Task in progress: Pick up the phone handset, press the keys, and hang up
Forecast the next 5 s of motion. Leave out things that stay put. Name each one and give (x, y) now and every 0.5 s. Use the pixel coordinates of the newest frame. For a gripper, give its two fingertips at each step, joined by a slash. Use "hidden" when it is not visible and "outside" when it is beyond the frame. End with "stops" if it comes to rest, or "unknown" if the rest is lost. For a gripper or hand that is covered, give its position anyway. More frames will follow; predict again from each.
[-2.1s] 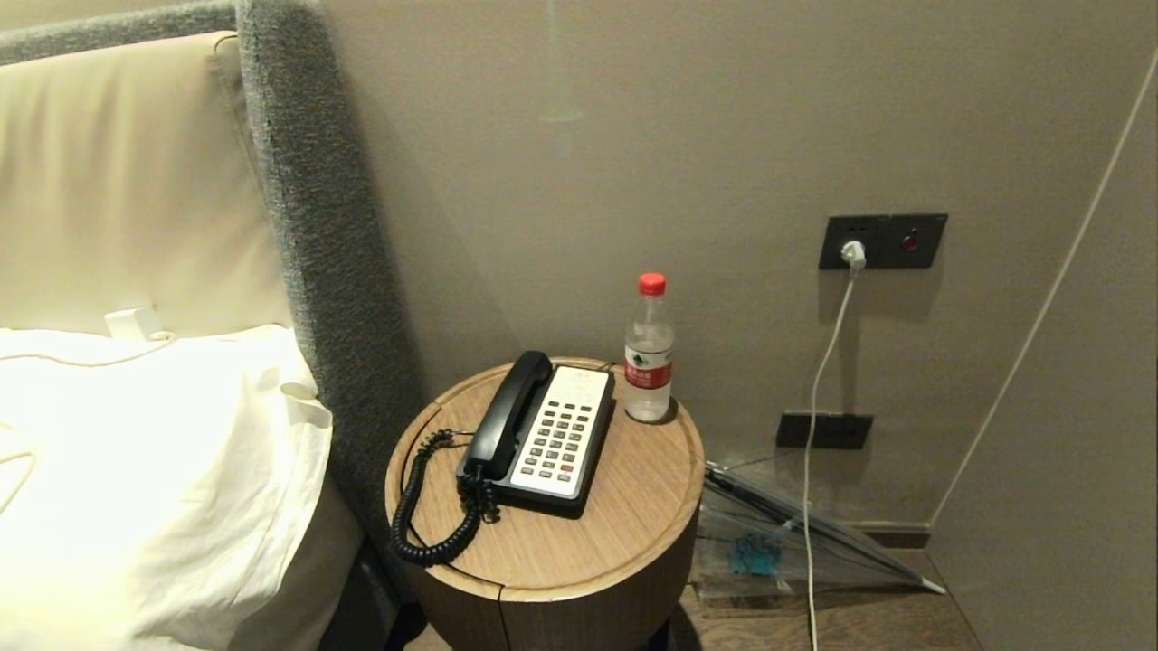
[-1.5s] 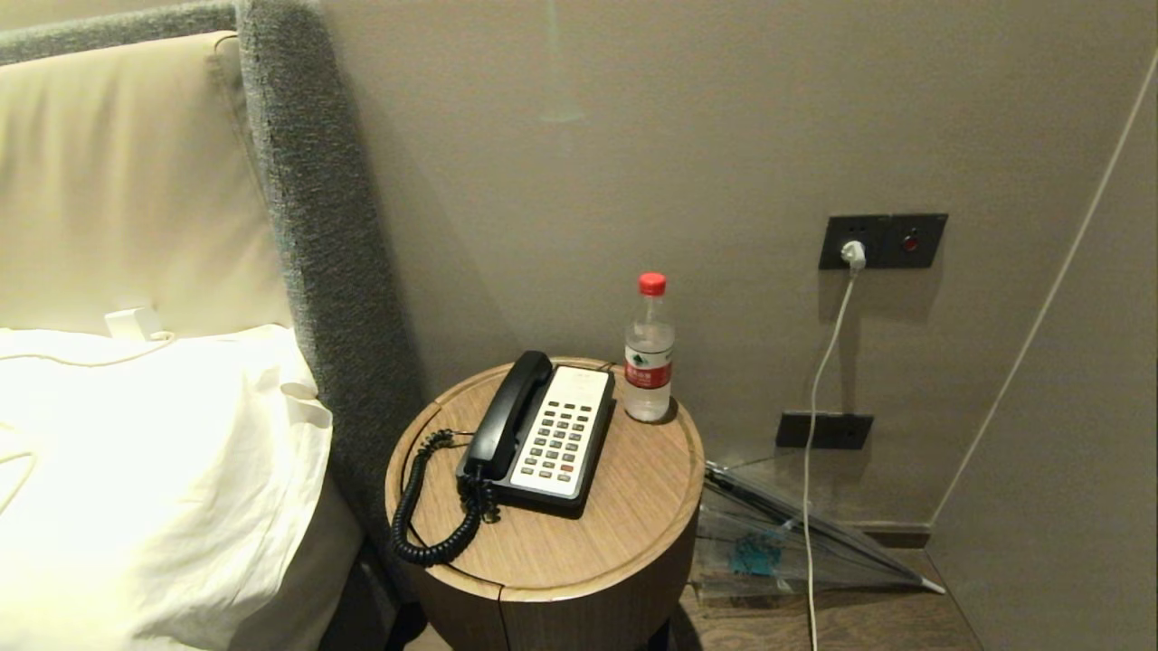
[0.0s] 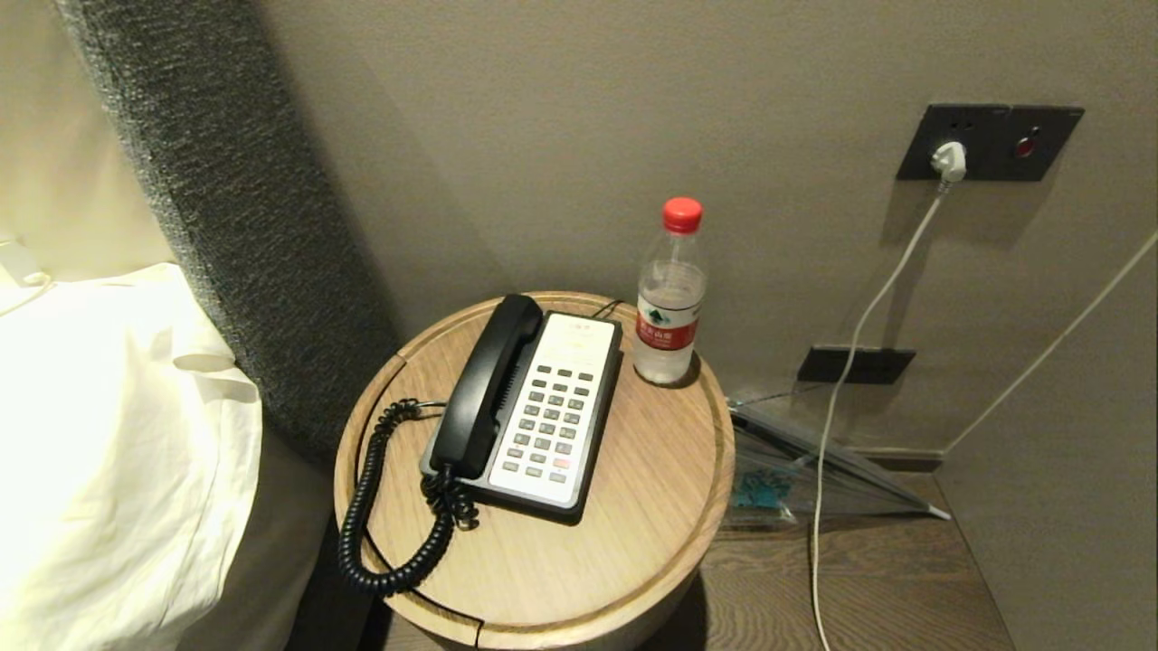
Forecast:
black phone handset: (485, 385) (471, 379) (460, 378) stops
left gripper: outside outside outside outside outside outside (154, 410)/(151, 421) (381, 364)/(375, 373) (452, 371)/(429, 376) (497, 388)/(434, 374) (504, 395)/(431, 378)

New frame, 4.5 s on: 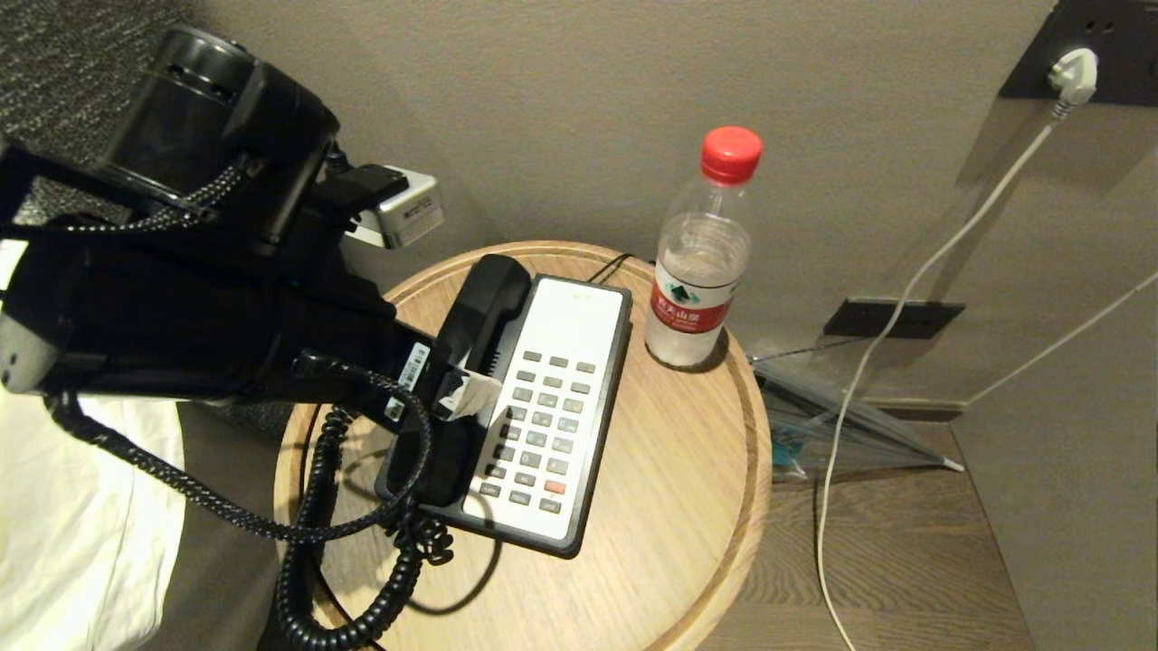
black phone handset: (460, 378) (460, 378) (457, 377) (433, 364) (346, 305) (259, 246) (75, 164) hidden hidden hidden (6, 70)
left gripper: (499, 389)/(434, 374) (504, 395)/(431, 378) (498, 394)/(432, 378) (467, 370)/(419, 362) (393, 293)/(342, 303) (320, 216)/(266, 243) (116, 121)/(90, 184) outside outside outside outside

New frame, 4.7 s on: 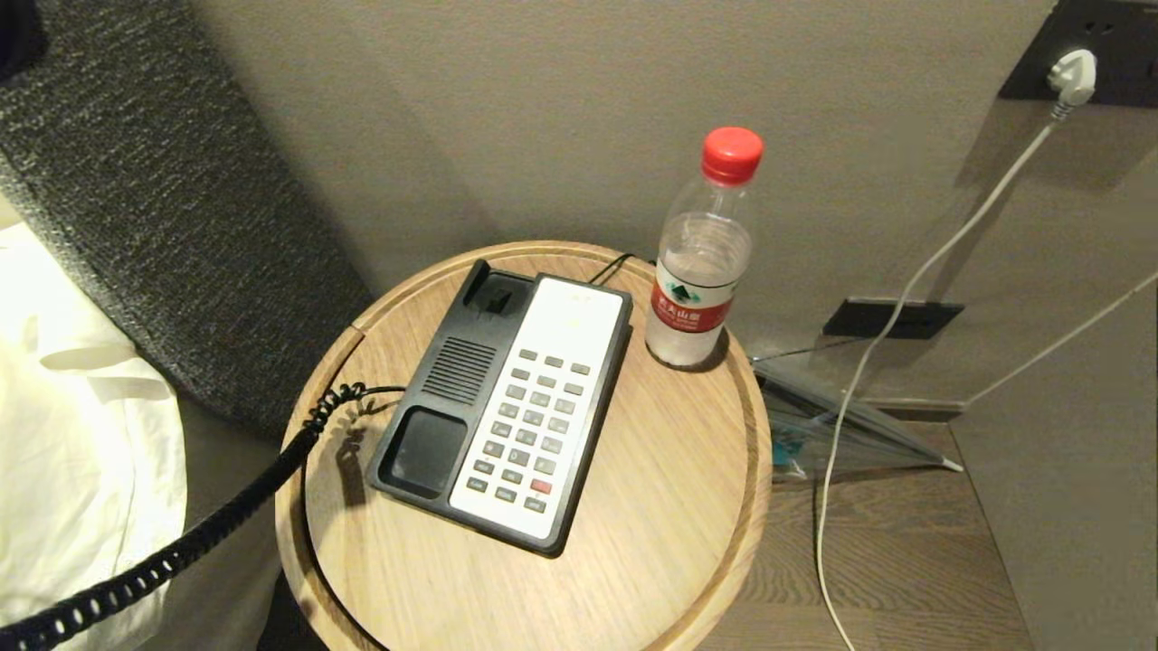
black phone handset: (4, 33) (8, 103) (9, 155) (8, 175) (5, 183) (4, 193) (4, 201) (4, 208) (6, 219) (7, 234) (9, 253)
left gripper: outside outside (0, 176)/(11, 251) (0, 208)/(4, 286) outside outside outside outside outside (0, 289)/(9, 349) (0, 303)/(16, 361)
right gripper: outside (941, 307)/(946, 320) (780, 324)/(786, 336) (651, 359)/(657, 370) (592, 401)/(598, 411) (576, 422)/(582, 431) (560, 424)/(566, 432) (557, 409)/(562, 416) (551, 396)/(556, 403) stops

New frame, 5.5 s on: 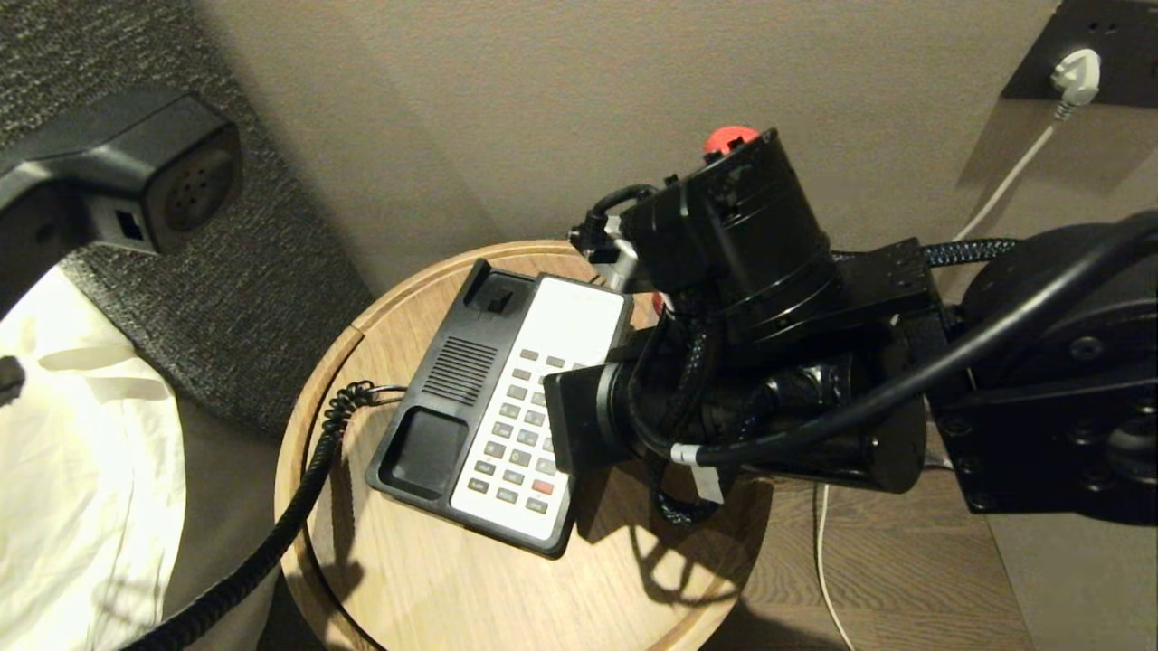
black phone handset: (11, 271) (13, 287) (14, 300) (17, 308) (20, 316) (21, 322) (19, 330) (23, 345) (28, 354) (33, 361) (38, 368)
left gripper: (0, 316)/(24, 373) (0, 328)/(31, 382) (0, 336)/(38, 389) (0, 341)/(43, 393) (0, 345)/(48, 398) (0, 350)/(50, 402) (0, 361)/(45, 411) (0, 376)/(50, 425) (1, 382)/(56, 432) (3, 388)/(64, 437) (8, 393)/(71, 441)
right gripper: (557, 400)/(563, 407) (561, 413)/(566, 420) (559, 418)/(565, 425) (557, 418)/(562, 425) (554, 418)/(559, 425) (554, 413)/(559, 420) (555, 402)/(560, 410) (553, 419)/(559, 426) (559, 432)/(565, 439) stops

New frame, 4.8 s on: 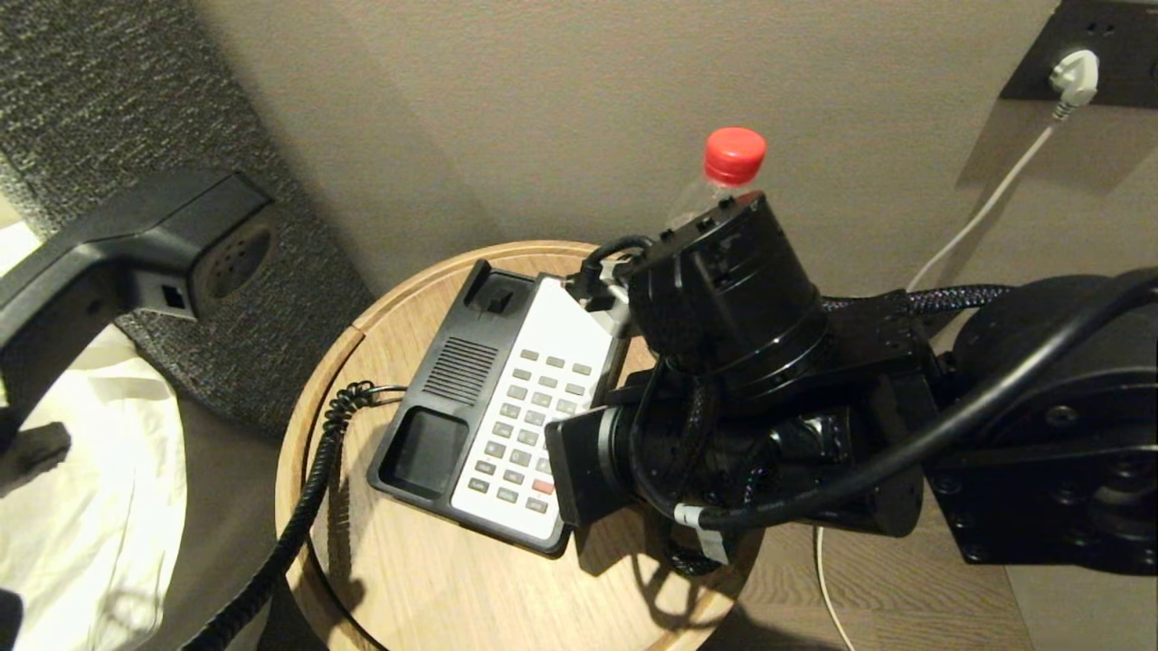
black phone handset: (36, 365) (41, 372) (46, 377) (52, 382) (67, 393) (75, 397) (80, 398) stops
left gripper: (5, 391)/(69, 439) (12, 396)/(74, 444) (19, 401)/(80, 448) (27, 406)/(86, 453) (46, 418)/(104, 462) (57, 423)/(113, 466) (65, 425)/(118, 467) (67, 429)/(119, 470) stops
right gripper: (563, 439)/(568, 447) (563, 431)/(568, 438) (554, 458)/(559, 466) (544, 487)/(550, 494) (542, 491)/(547, 498) (543, 499)/(548, 507) (546, 507)/(552, 514) (551, 497)/(556, 505) stops

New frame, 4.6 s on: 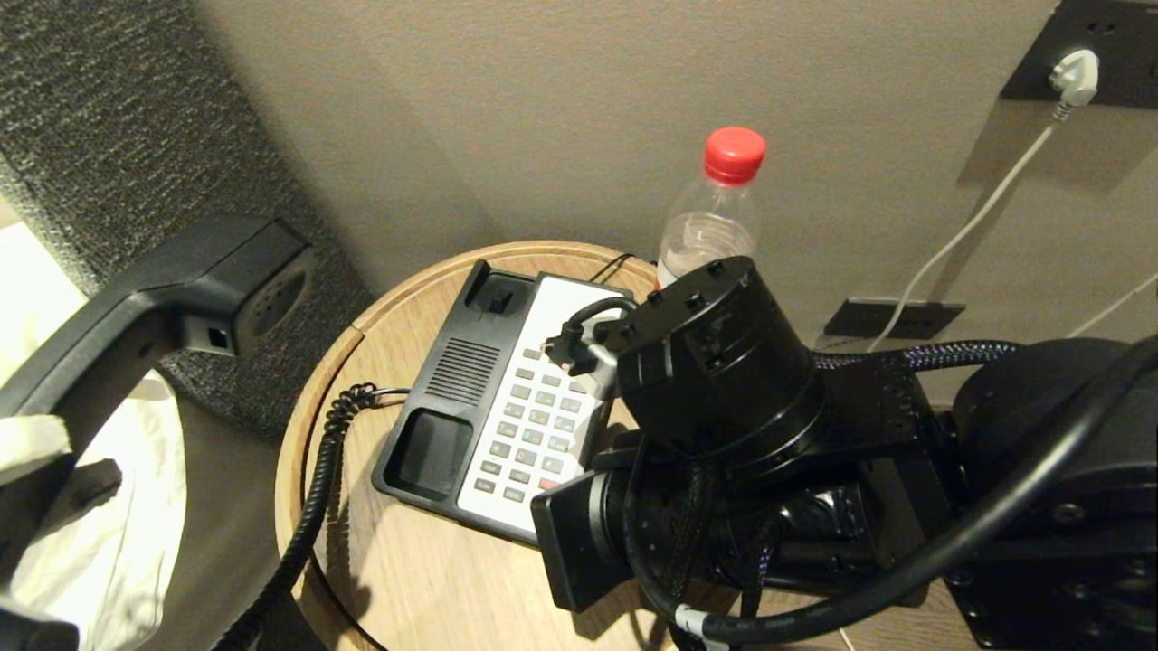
black phone handset: (83, 405) (84, 406) (89, 414) (97, 421) (105, 429) (113, 437) (128, 449) (103, 457) (108, 472) (113, 473) (118, 472)
left gripper: (67, 434)/(119, 476) (67, 436)/(120, 476) (74, 443)/(125, 481) (86, 451)/(134, 488) (98, 459)/(143, 495) (110, 468)/(153, 502) (125, 483)/(166, 514) (91, 498)/(141, 525) (95, 515)/(144, 539) (102, 515)/(149, 539) (109, 514)/(154, 537)
right gripper: (546, 495)/(552, 503) (550, 488)/(555, 495) (550, 483)/(555, 490) (557, 470)/(562, 478) (564, 457)/(569, 465) (574, 444)/(579, 453) (629, 430)/(635, 441) (600, 455)/(605, 465) (572, 491)/(577, 500) (562, 497)/(568, 505) (555, 499)/(561, 506)

